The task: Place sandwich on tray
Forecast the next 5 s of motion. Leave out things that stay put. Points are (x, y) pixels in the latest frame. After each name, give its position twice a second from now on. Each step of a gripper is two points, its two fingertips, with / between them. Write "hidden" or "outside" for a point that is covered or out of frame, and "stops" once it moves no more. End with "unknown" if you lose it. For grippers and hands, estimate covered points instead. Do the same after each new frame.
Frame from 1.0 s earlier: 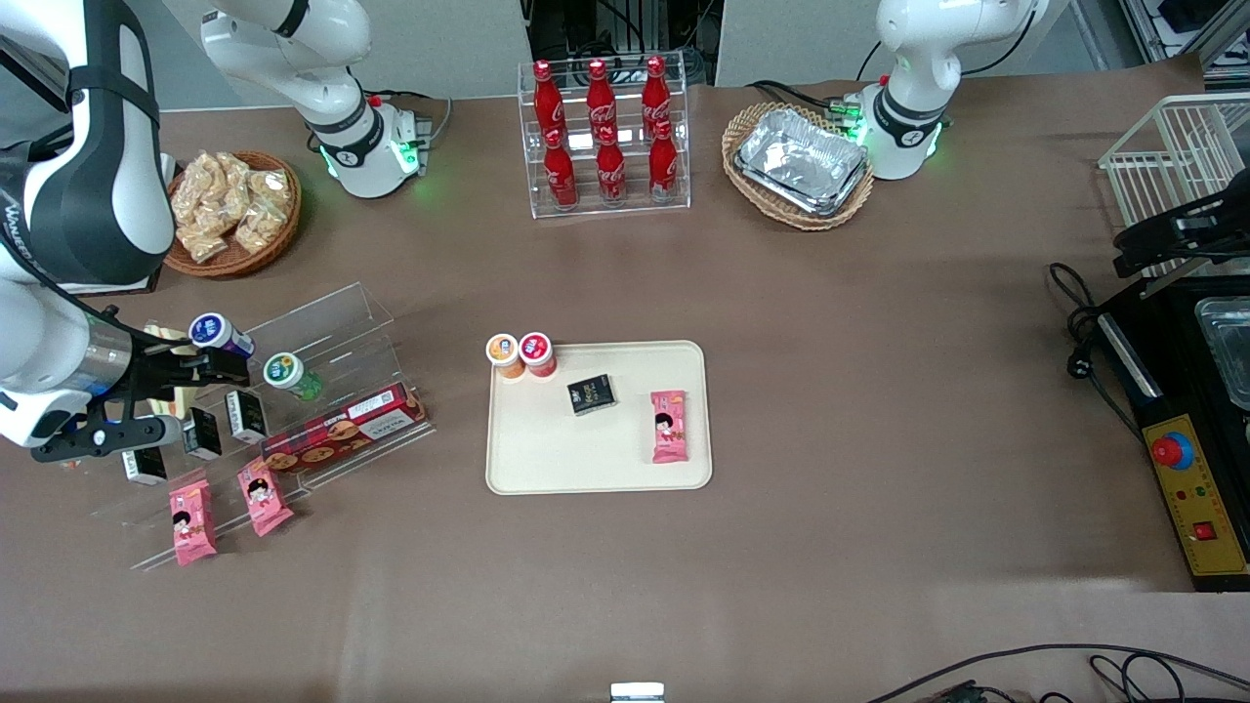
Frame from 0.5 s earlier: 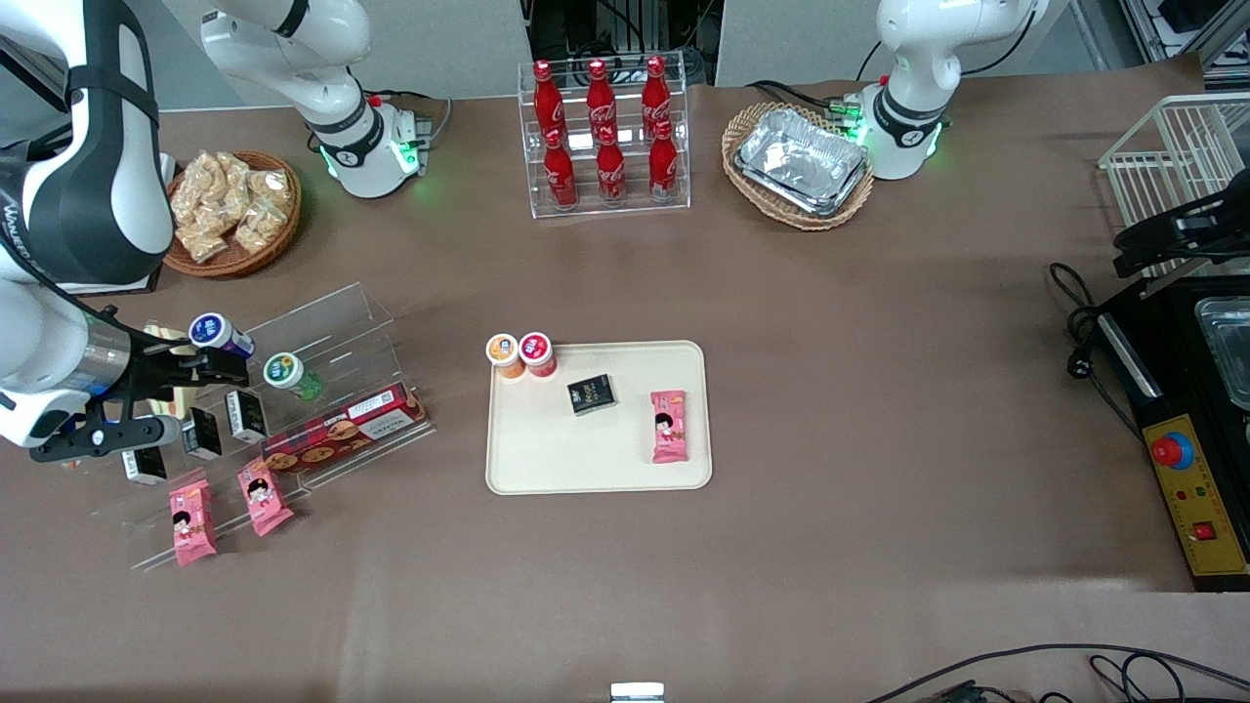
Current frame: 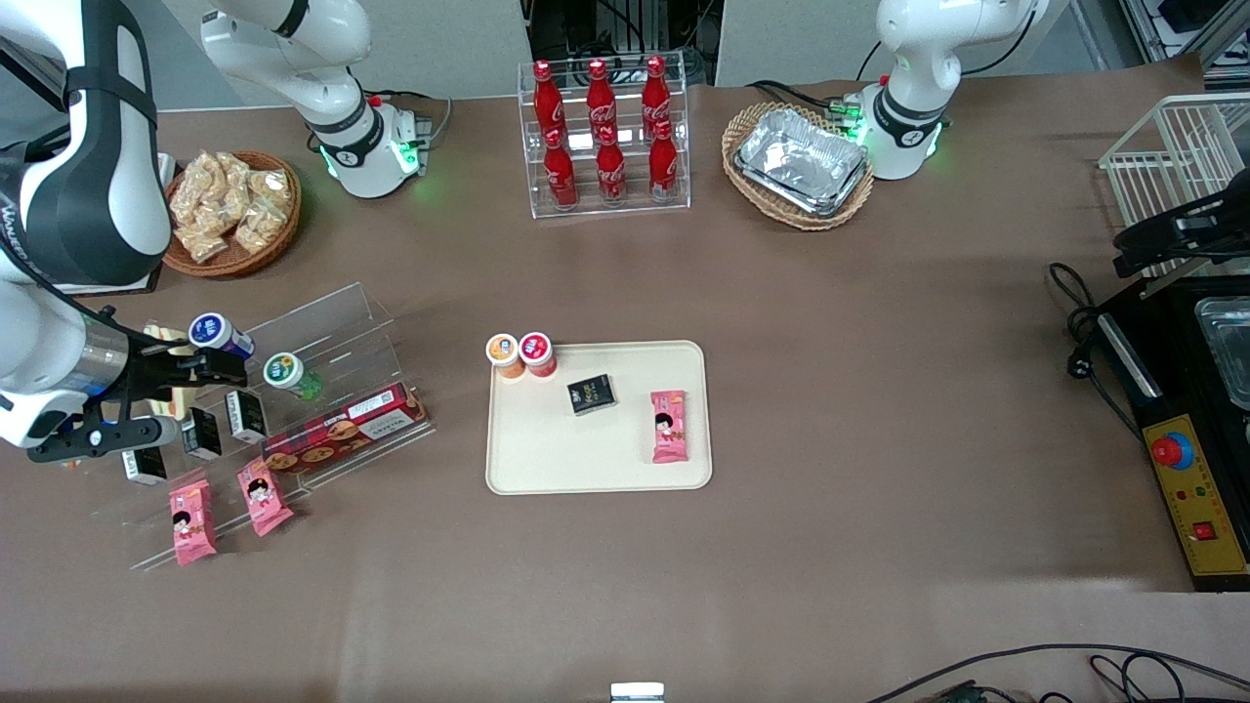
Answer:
wrapped triangular sandwich: hidden (64, 416) (64, 416) (64, 416) (64, 416) (64, 416) (59, 415) (51, 414) (44, 412) (66, 427) (219, 443)
black two-finger gripper: (248, 377)/(244, 357) (184, 375)/(178, 354) (103, 369)/(95, 349) (40, 369)/(28, 349) (17, 397)/(8, 380) (46, 412)/(39, 396) (52, 416)/(46, 400) (48, 416)/(42, 399) (44, 416)/(38, 399) (77, 426)/(71, 404) (225, 423)/(224, 402)

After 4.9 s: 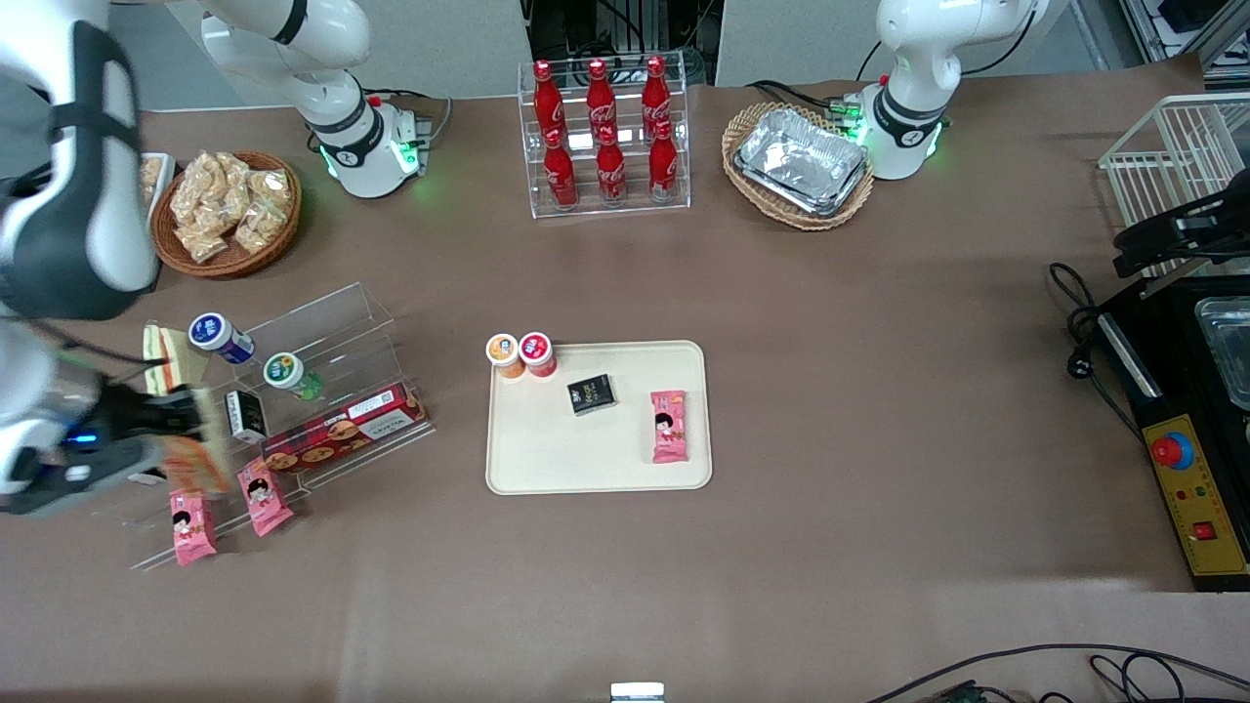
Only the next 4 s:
wrapped triangular sandwich: (191, 445) (374, 430) (492, 430) (550, 435) (565, 444) (571, 451) stops
black two-finger gripper: (199, 424)/(195, 402) (371, 420)/(381, 402) (493, 429)/(500, 413) (550, 443)/(555, 425) (563, 455)/(567, 436) (568, 465)/(572, 443) (562, 476)/(566, 439) (488, 468)/(494, 432) (414, 460)/(423, 425)

